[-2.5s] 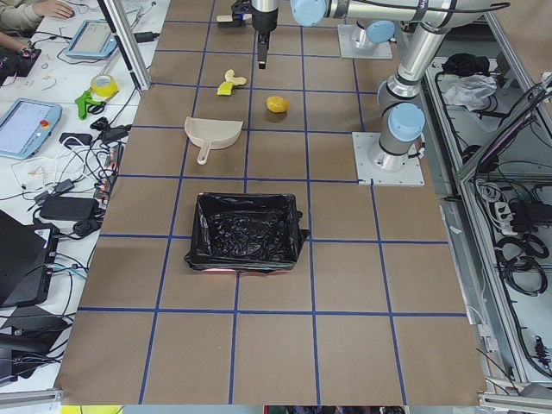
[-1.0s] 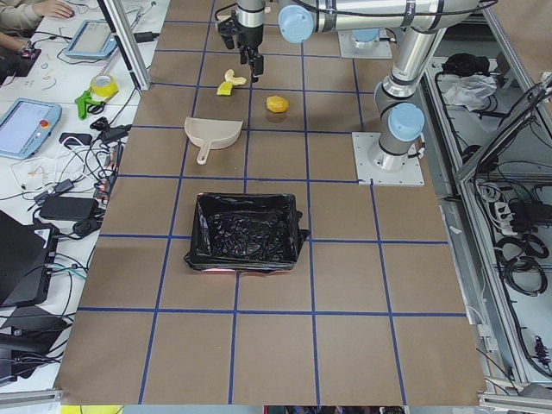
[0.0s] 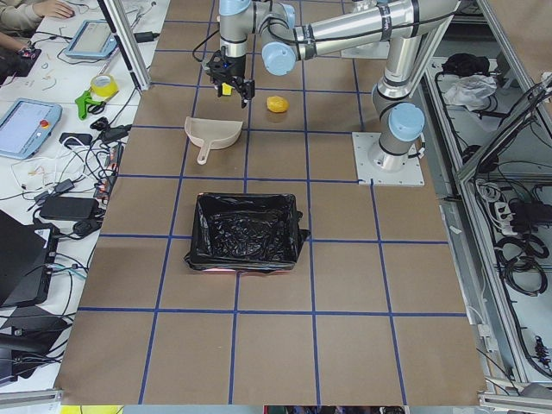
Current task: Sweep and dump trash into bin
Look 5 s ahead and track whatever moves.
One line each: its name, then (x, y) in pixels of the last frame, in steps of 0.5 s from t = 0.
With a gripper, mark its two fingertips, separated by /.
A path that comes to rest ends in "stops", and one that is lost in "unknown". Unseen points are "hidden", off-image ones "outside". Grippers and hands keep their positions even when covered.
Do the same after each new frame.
beige hand brush with black bristles: (240, 20) (240, 19) (237, 15) (235, 21) (235, 37) (235, 49) (237, 57) (238, 65) (239, 70) (240, 76) (235, 81)
robot's left gripper: (242, 107)/(220, 97) (228, 119)/(206, 109) (216, 133)/(193, 124) (210, 145)/(188, 136) (213, 152)/(191, 145) (214, 153)/(192, 147) (215, 155)/(193, 151) (212, 158)/(198, 155) stops
robot's right gripper: (260, 17)/(257, 9) (259, 16)/(257, 11) (257, 13)/(256, 10) (249, 12)/(249, 9) (251, 35)/(252, 32) (256, 56)/(257, 52) (257, 64)/(258, 61) (258, 66)/(259, 63) (259, 73)/(260, 70) (257, 78)/(258, 75) (256, 82)/(257, 78)

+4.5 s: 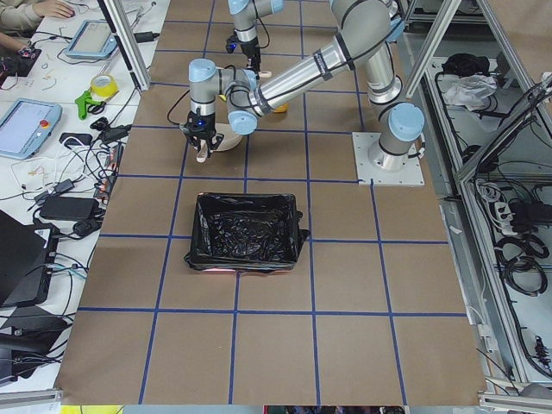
beige dustpan: (214, 137) (214, 137) (215, 136) (215, 136) (215, 136) (215, 136) (216, 134) (218, 133) (229, 132) (239, 131) (247, 130)
beige hand brush with black bristles: (240, 77) (235, 81) (231, 87) (227, 98) (225, 107) (224, 114) (240, 93) (256, 74) (273, 74) (290, 73) (297, 76)
yellow and green sponge: hidden hidden (222, 103) (222, 115) (225, 124) (229, 132) (230, 131) (231, 129) (242, 128) (252, 127) (258, 128)
curved croissant: hidden hidden hidden hidden hidden hidden hidden (230, 117) (240, 116) (250, 115) (258, 116)
robot's left gripper: (209, 157)/(200, 155) (210, 156)/(202, 155) (210, 156)/(202, 154) (210, 155)/(202, 154) (211, 155)/(202, 154) (211, 155)/(202, 154) (211, 155)/(202, 154) (211, 152)/(203, 150) (221, 153)/(213, 152) (234, 151)/(226, 150) (247, 148)/(238, 147)
robot's right gripper: (257, 78)/(258, 75) (256, 82)/(257, 79) (253, 91)/(255, 88) (249, 105)/(251, 102) (244, 112)/(246, 110) (242, 115)/(244, 113) (255, 96)/(256, 93) (276, 73)/(277, 69) (299, 65)/(300, 61) (313, 71)/(314, 67) (319, 76)/(320, 72)

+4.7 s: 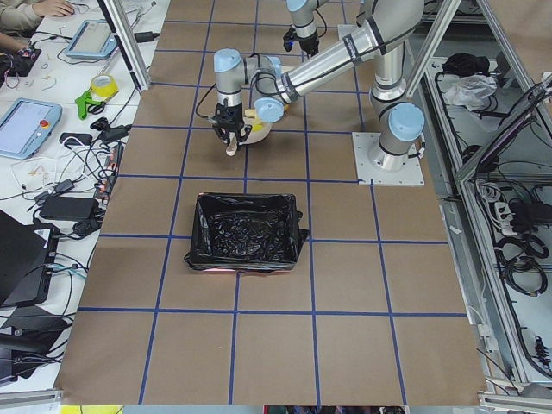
beige dustpan: (243, 130) (249, 130) (255, 130) stops
beige hand brush with black bristles: (296, 73) (298, 77) (300, 81) (298, 87) (293, 94) (275, 104) (265, 113) (263, 112) (261, 111) (256, 94) (251, 78)
yellow and green sponge: (255, 127) (259, 129) (262, 130) stops
curved croissant: (254, 115) (260, 117) (267, 120) (269, 120) (271, 120) (268, 122) hidden hidden hidden hidden hidden
orange-yellow bread roll: hidden hidden (277, 104) (277, 104) (276, 105) (269, 111) (258, 123) (255, 124) (254, 125) hidden hidden
robot's left gripper: (238, 150)/(230, 149) (248, 148)/(240, 147) (252, 149)/(244, 147) stops
robot's right gripper: (316, 73)/(317, 69) (320, 77)/(320, 73) (320, 79)/(322, 75) (320, 86)/(321, 82) (314, 99)/(315, 95) (299, 112)/(301, 108) (287, 121)/(289, 118) (285, 122)/(286, 118) (286, 116)/(287, 112) (287, 111)/(288, 107) (281, 92)/(281, 88)

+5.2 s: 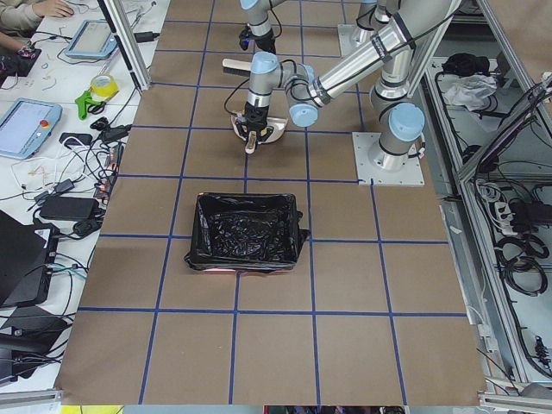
beige dustpan: (259, 130) (250, 111) (252, 126) (256, 145) (259, 163) (261, 192) (252, 223) (243, 241) (234, 239) (227, 227) (225, 204)
beige hand brush with black bristles: (248, 70) (238, 34) (238, 26) (238, 22) stops
yellow and green sponge: (262, 131) (257, 112) (258, 126) (260, 145) (261, 164) (262, 195) (252, 227) (251, 245) (263, 244) (271, 244) (274, 245)
curved croissant: hidden hidden hidden hidden hidden hidden hidden (237, 231) (244, 223) (247, 218) (247, 217)
orange-yellow bread roll: hidden hidden hidden hidden (254, 148) (257, 173) (250, 204) (253, 221) (270, 218) (277, 216) (275, 216)
robot's left gripper: (255, 148)/(247, 146) (247, 135)/(239, 133) (238, 129)/(229, 128) (233, 158)/(223, 156) (239, 193)/(229, 189) (240, 229)/(229, 224) (222, 256)/(213, 249) (207, 269)/(198, 261) (189, 253)/(182, 244) (186, 243)/(180, 234) (182, 228)/(176, 220)
robot's right gripper: (274, 71)/(275, 67) (260, 34)/(260, 31) (253, 14)/(253, 11) (254, 10)/(254, 7) (258, 14)/(258, 11) (257, 16)/(257, 11) (256, 16)/(256, 8) (252, 9)/outside outside outside outside

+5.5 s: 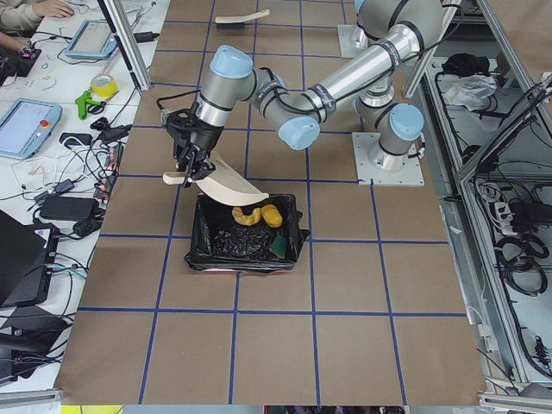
beige dustpan: (223, 181) (221, 161) (219, 140) (216, 126) (213, 130) stops
robot's left gripper: (185, 186)/(178, 178) (200, 159)/(192, 154) (209, 151)/(200, 148) (210, 148)/(201, 146) (208, 157)/(199, 155) (208, 153)/(199, 152) (205, 154)/(197, 152) (206, 154)/(198, 152) (206, 152)/(197, 151) (209, 149)/(198, 147) (205, 134)/(195, 130)

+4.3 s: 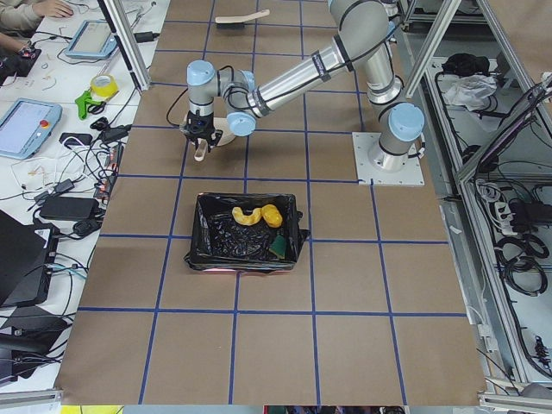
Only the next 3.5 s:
robot's left gripper: (209, 151)/(197, 149) (208, 142)/(196, 139) (202, 127)/(193, 119) (207, 123)/(196, 106) (212, 118)/(202, 101) (225, 98)/(221, 80) (245, 86)/(247, 69) (262, 71)/(265, 53)

